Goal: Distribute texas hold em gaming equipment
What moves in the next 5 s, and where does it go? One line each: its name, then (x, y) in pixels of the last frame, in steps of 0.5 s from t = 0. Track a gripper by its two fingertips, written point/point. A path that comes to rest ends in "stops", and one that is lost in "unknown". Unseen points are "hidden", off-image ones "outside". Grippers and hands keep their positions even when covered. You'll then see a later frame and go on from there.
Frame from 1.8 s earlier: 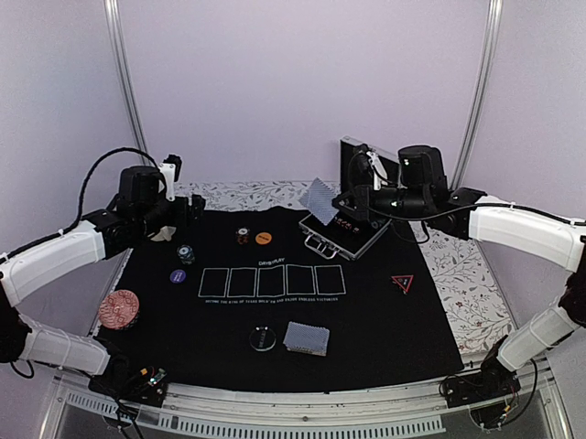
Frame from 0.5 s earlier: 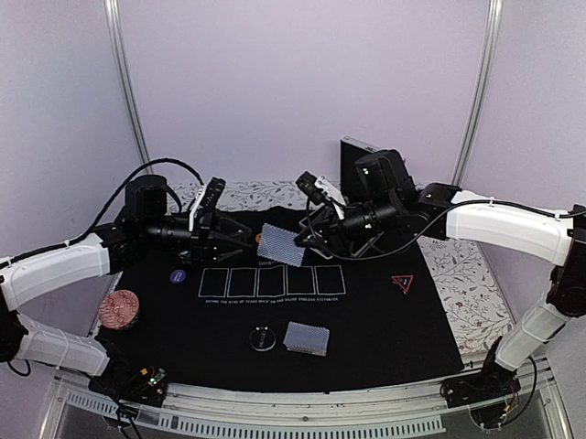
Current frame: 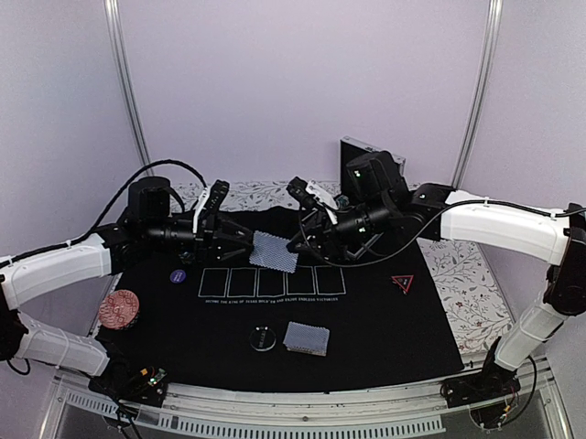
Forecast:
blue-backed playing card: (274, 252) (273, 253) (271, 253) (225, 231) (172, 225) (181, 213) (210, 208) (235, 211) (237, 213) (238, 217) (239, 220)
left gripper: (255, 234)/(254, 248) (257, 242)/(256, 249) (258, 248)/(258, 249) (216, 229)/(216, 231) (166, 224)/(166, 226) (176, 211)/(176, 213) (205, 206)/(205, 209) (231, 209)/(231, 211) (232, 210)/(232, 213) (227, 206)/(228, 213) (225, 191)/(225, 205)
right gripper: (287, 245)/(287, 249) (286, 248)/(287, 252) (286, 249)/(287, 254) (310, 233)/(320, 253) (331, 250)/(349, 268) (336, 253)/(355, 271) (337, 253)/(356, 271) (339, 253)/(357, 271) (339, 254)/(357, 271) (340, 256)/(357, 273) (340, 259)/(358, 276)

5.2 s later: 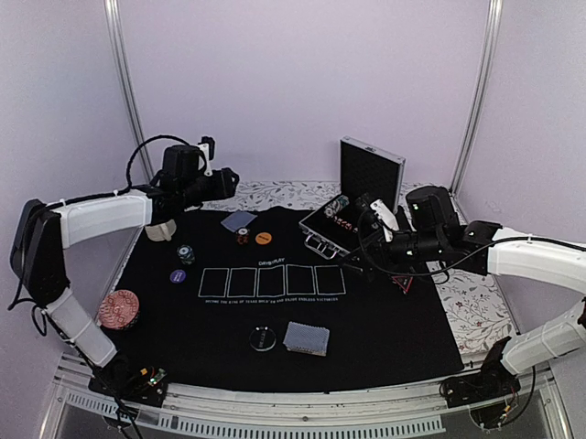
blue-backed playing card: (239, 220) (239, 220) (239, 220) (239, 220) (239, 220) (238, 219) (230, 219) (213, 229) (192, 241) (178, 250) (178, 250)
left gripper: (237, 176)/(234, 190) (227, 182)/(226, 193) (224, 200)/(226, 209) (225, 211)/(228, 219) (224, 212)/(227, 219) (226, 214)/(228, 219) (221, 214)/(221, 217) (198, 214)/(199, 221) (170, 213)/(172, 226) (153, 218)/(157, 233) (192, 249)/(188, 260)
right gripper: (340, 261)/(358, 277) (342, 272)/(362, 287) (342, 277)/(363, 291) (342, 277)/(363, 291) (342, 277)/(363, 291) (342, 276)/(363, 290) (341, 276)/(362, 290) (341, 276)/(363, 290) (342, 276)/(364, 289) (343, 276)/(366, 290) (343, 282)/(367, 295)

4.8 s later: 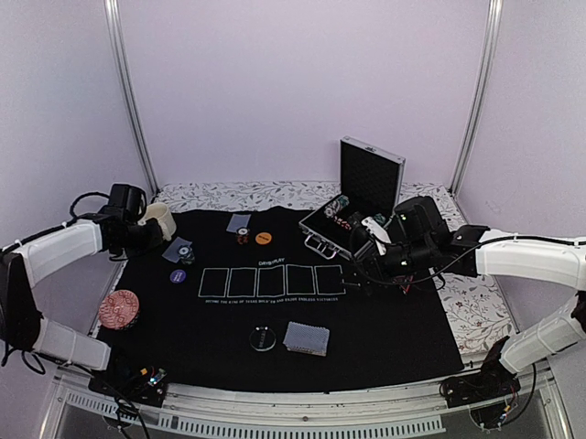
left gripper: (158, 228)/(163, 241) (271, 297)/(246, 307) (286, 309)/(262, 319) (301, 320)/(277, 330) (301, 328)/(271, 343) (298, 331)/(263, 347) (289, 333)/(260, 345) stops
right gripper: (344, 279)/(368, 293) (341, 289)/(364, 302) (334, 308)/(358, 318) (327, 328)/(352, 334) (325, 334)/(351, 339) (324, 333)/(350, 339) (324, 334)/(349, 340) (317, 336)/(341, 343) (312, 339)/(335, 346) stops

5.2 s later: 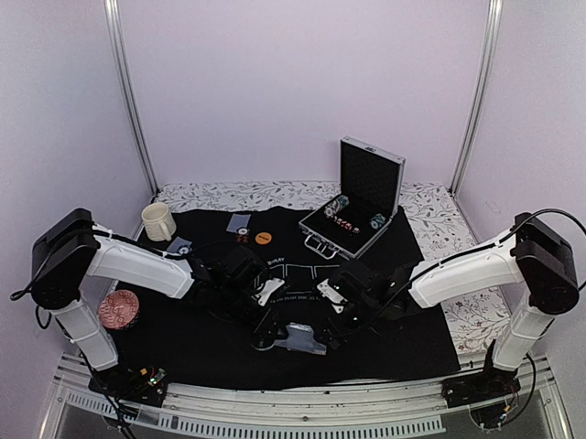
blue-backed playing card: (296, 338) (296, 338) (294, 337) (262, 278) (230, 218) (219, 197) (225, 208) (232, 219) (233, 220) hidden hidden
left gripper: (287, 335)/(262, 346) (283, 332)/(265, 344) (280, 329)/(273, 334) (251, 275)/(247, 278) (222, 219)/(221, 222) (212, 200)/(212, 203) (218, 210)/(218, 214) (224, 221)/(224, 224) (222, 215)/(219, 226) (249, 202)/(241, 221) (264, 263)/(254, 284)
right gripper: (316, 338)/(335, 348) (313, 335)/(332, 347) (325, 337)/(342, 348) (328, 333)/(346, 344) (331, 328)/(349, 341) (332, 326)/(350, 339) (332, 325)/(350, 339) (331, 324)/(350, 338) (331, 323)/(350, 338) (325, 328)/(342, 341) (317, 331)/(336, 346)

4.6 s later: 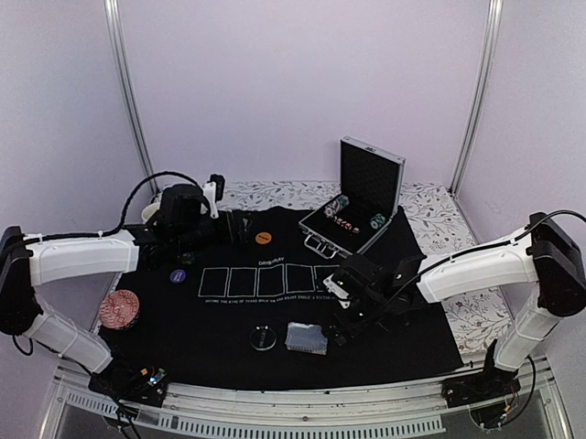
blue-backed playing card: (307, 337) (302, 336) (298, 336) stops
left gripper: (252, 219)/(248, 241) (269, 281)/(257, 302) (282, 323)/(263, 344) (284, 326)/(263, 344) (284, 327)/(265, 344) (284, 328)/(265, 344) (284, 328)/(265, 344) (284, 328)/(265, 344) stops
right gripper: (323, 331)/(341, 344) (315, 331)/(334, 347) (308, 330)/(329, 349) (308, 330)/(328, 349) (308, 330)/(328, 349) (309, 330)/(329, 349) (311, 331)/(328, 347) (313, 331)/(324, 342) (315, 332)/(321, 337) (320, 335)/(324, 339) (321, 336)/(324, 339)

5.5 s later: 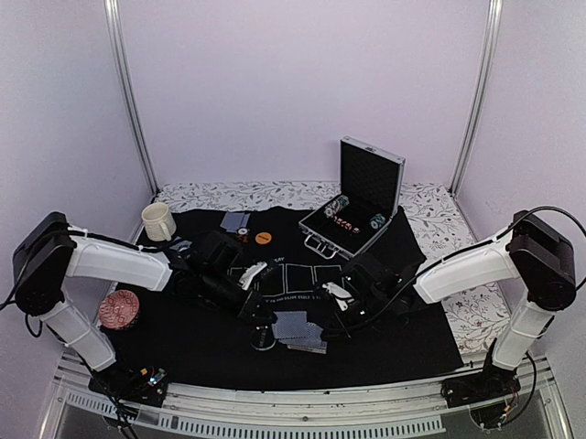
blue-backed playing card: (289, 325) (247, 241) (165, 221) (165, 230) (174, 236) (177, 240) (180, 243) (179, 244) (177, 246) (177, 246) hidden
left gripper: (277, 317)/(276, 321) (232, 243)/(232, 247) (158, 225)/(158, 228) (160, 235)/(160, 238) (167, 239)/(167, 242) (169, 244)/(169, 246) (170, 245)/(171, 250) (166, 237)/(169, 248) (171, 216)/(171, 229) (224, 226)/(209, 246) (266, 284)/(243, 303)
right gripper: (321, 336)/(324, 339) (320, 330)/(323, 335) (314, 301)/(324, 318) (316, 300)/(326, 316) (316, 300)/(326, 316) (316, 300)/(326, 316) (316, 300)/(326, 316) (316, 300)/(326, 317) (317, 306)/(325, 321) (318, 322)/(325, 331) (320, 327)/(327, 334)

